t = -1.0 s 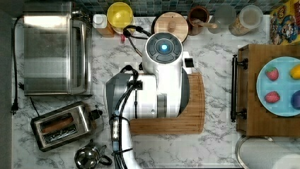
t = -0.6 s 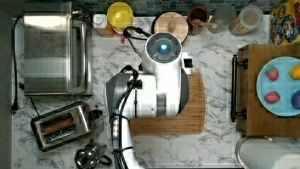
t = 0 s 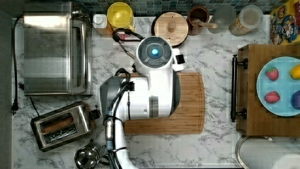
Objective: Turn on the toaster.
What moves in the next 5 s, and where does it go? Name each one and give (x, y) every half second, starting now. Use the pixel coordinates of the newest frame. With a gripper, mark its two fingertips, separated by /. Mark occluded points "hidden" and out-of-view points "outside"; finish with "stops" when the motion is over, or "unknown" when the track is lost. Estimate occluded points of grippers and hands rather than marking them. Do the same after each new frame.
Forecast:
gripper: (151, 79)/(147, 76) (126, 85)/(121, 84) (102, 97)/(98, 98) (97, 114)/(92, 115) (97, 120)/(93, 122) (95, 120)/(91, 121) (94, 117)/(90, 118) (100, 115)/(96, 115) (99, 112)/(95, 113) stops

